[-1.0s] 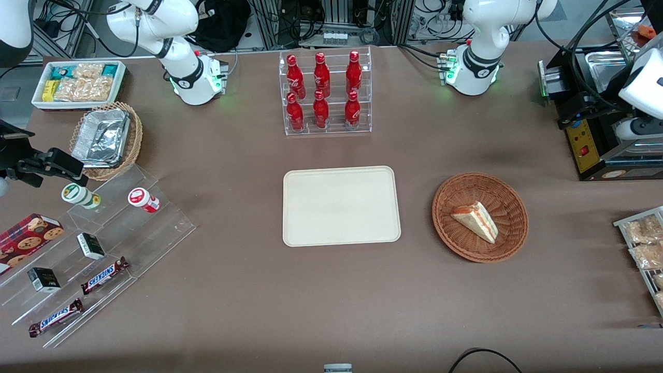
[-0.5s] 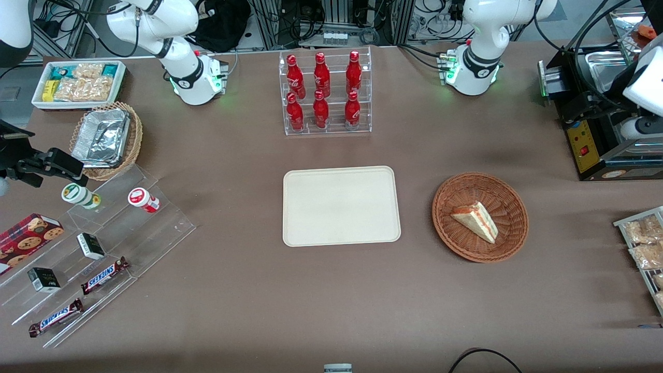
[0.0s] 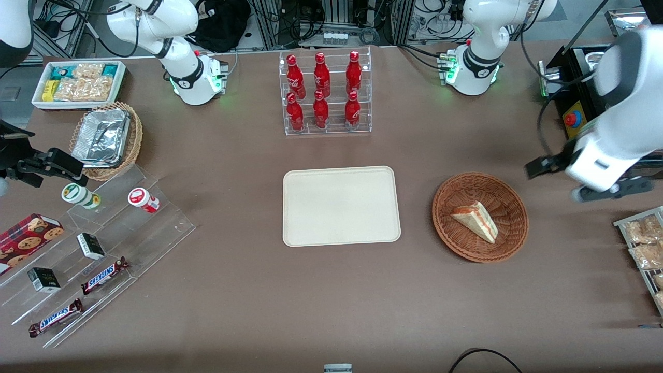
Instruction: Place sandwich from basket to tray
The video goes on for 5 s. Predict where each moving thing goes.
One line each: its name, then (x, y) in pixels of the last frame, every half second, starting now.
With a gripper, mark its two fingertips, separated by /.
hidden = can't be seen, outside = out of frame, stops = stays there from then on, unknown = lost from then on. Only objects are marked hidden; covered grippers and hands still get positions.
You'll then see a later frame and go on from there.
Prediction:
triangular sandwich: (476, 221) (476, 221) (476, 221) (476, 222) (477, 226) (475, 220) (447, 206) (386, 201) (349, 201) (339, 201) (338, 202)
gripper: (532, 173)/(571, 166) (495, 205)/(520, 189) (476, 215)/(496, 196) (468, 223)/(486, 204) (469, 223)/(478, 213) (480, 218)/(484, 215) (441, 193)/(446, 191) (378, 183)/(383, 182) (342, 187)/(346, 187) (335, 189)/(339, 189) (336, 191)/(340, 191)

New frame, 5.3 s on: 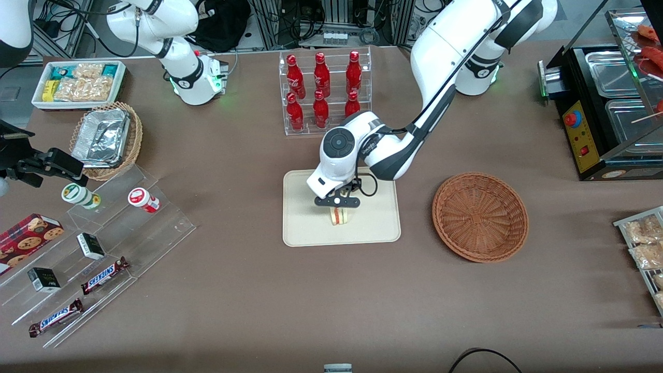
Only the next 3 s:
gripper: (332, 192)/(343, 192) (333, 188)/(363, 184) (404, 171)/(438, 157) (503, 135)/(544, 121) (555, 114)/(599, 105) (548, 127)/(593, 121) (557, 129)/(601, 122)

